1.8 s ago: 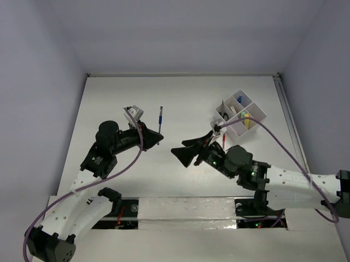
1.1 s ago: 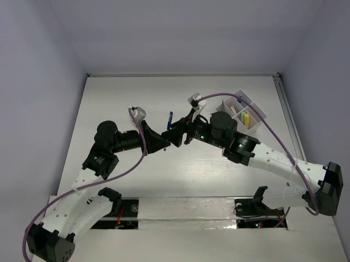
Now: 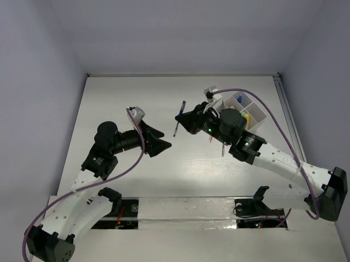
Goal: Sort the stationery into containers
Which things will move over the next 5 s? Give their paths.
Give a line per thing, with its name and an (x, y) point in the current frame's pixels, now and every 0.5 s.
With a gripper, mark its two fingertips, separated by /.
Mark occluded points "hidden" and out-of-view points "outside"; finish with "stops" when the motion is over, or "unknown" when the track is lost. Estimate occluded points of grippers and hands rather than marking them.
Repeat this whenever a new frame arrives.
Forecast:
blue pen: (179, 118) (234, 114) hidden hidden hidden hidden hidden hidden (236, 131) stops
red pen: (223, 144) (223, 144) (223, 144) (223, 144) (223, 144) hidden hidden hidden (205, 134) (178, 134) (162, 131)
robot's left gripper: (164, 134)/(171, 143) (155, 130)/(168, 140) (153, 129)/(167, 139) (153, 129)/(167, 139) (153, 129)/(167, 139) (153, 130)/(167, 139) (153, 130)/(167, 139) (153, 130)/(167, 139) (156, 133)/(169, 142) (163, 135)/(171, 141) (164, 135)/(169, 139)
robot's right gripper: (177, 115)/(177, 115) (237, 110)/(238, 111) (244, 114)/(245, 114) (240, 115)/(242, 116) (235, 116)/(245, 118) (221, 143)/(227, 144) (221, 152)/(226, 153) (222, 151)/(223, 152) (211, 146)/(212, 146) (179, 146)/(179, 146) (163, 144)/(163, 144)

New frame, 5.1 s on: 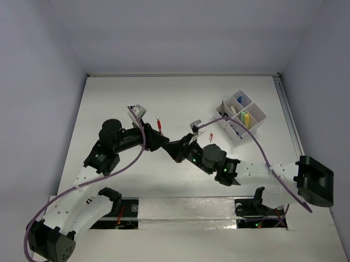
red pen cap: (211, 138) (211, 138) (211, 138) hidden hidden (211, 138) (211, 138) (211, 138) (192, 128) (178, 117) (172, 112)
robot's left gripper: (164, 134)/(169, 138) (163, 132)/(167, 135) (164, 135)/(165, 136) (160, 132)/(161, 133) (159, 132)/(160, 133) (160, 133)/(161, 133) (160, 133)/(161, 133) (160, 133)/(161, 134) (163, 135)/(164, 136) (166, 137)/(167, 138) (168, 138)/(168, 139)
robot's right gripper: (163, 144)/(163, 144) (162, 140)/(162, 140) (161, 142)/(161, 142) (176, 144)/(184, 143) (208, 134)/(215, 135) (209, 133)/(215, 134) (209, 134)/(213, 134) (211, 134)/(212, 134) (188, 122)/(190, 122) (177, 111)/(178, 111) (170, 105)/(172, 105)

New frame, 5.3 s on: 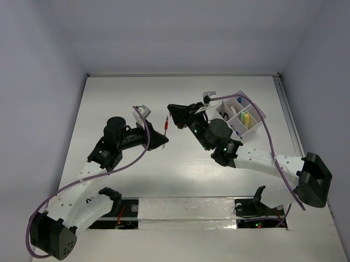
red pen: (165, 132) (165, 132) (164, 130) (164, 133) (164, 141) (163, 145) (164, 130) (167, 129) (171, 131) (191, 123) (228, 109)
red pen cap: (170, 111) (167, 113) (166, 114) (165, 120) (166, 128) (167, 131) (166, 117) (170, 116) (174, 118) (194, 112) (233, 99)
robot's left gripper: (167, 138)/(168, 139) (167, 138)/(168, 139) (166, 137)/(167, 137) (166, 138)/(166, 138) (165, 145)/(166, 145) (165, 155)/(165, 155) (164, 136)/(165, 137) (169, 136)/(170, 137) (172, 141)/(173, 142) (168, 137)/(174, 148) (158, 132)/(170, 143)
robot's right gripper: (169, 104)/(171, 104) (167, 107)/(168, 107) (165, 108)/(166, 108) (163, 115)/(164, 114) (164, 124)/(165, 123) (165, 135)/(166, 135) (177, 148)/(186, 143) (172, 140)/(187, 130) (165, 130)/(173, 123) (180, 112)/(181, 112) (240, 110)/(241, 110)

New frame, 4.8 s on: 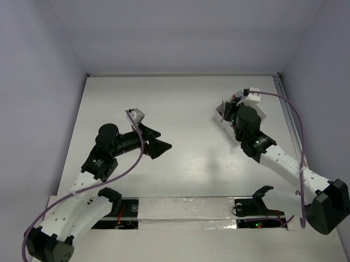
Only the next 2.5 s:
red pen: (228, 109) hidden hidden hidden (234, 120) (234, 120)
red pen cap: (233, 99) hidden hidden hidden (235, 112) (235, 112)
robot's left gripper: (161, 134)/(171, 145) (157, 131)/(169, 143) (157, 131)/(169, 142) (158, 131)/(170, 142) (155, 130)/(168, 142) (120, 112)/(138, 128)
robot's right gripper: (227, 102)/(228, 102) (242, 109)/(243, 109) (240, 111)/(242, 112) (234, 112)/(247, 116) (237, 103)/(254, 106) (269, 132)/(279, 121)

